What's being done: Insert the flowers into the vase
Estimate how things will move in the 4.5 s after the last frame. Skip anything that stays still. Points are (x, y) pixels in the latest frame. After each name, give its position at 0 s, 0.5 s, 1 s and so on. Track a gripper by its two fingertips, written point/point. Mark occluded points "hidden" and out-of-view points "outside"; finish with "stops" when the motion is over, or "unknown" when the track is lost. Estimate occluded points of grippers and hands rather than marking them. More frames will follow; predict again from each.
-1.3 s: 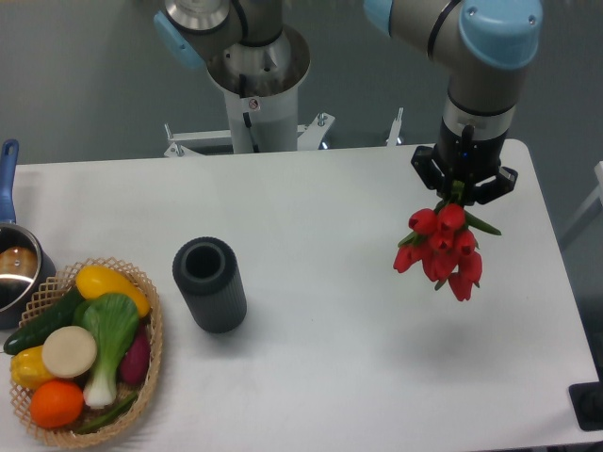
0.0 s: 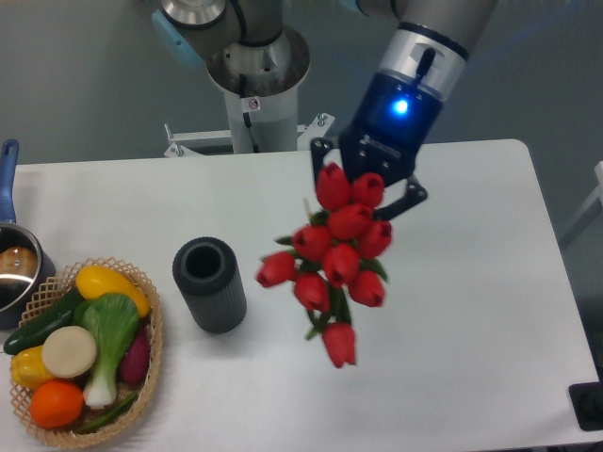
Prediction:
red tulip bouquet: (334, 253) (257, 224) (208, 205) (194, 200) (179, 195) (175, 224) (175, 240) (176, 241) (181, 249) (183, 253)
gripper: (341, 248)/(341, 248) (258, 239)/(258, 239) (211, 213)/(211, 213) (185, 202)/(185, 202) (184, 209)/(184, 209) (180, 236)/(180, 235) (180, 249)/(178, 246) (181, 252)/(176, 245) (206, 269)/(181, 235) (235, 276)/(197, 230)

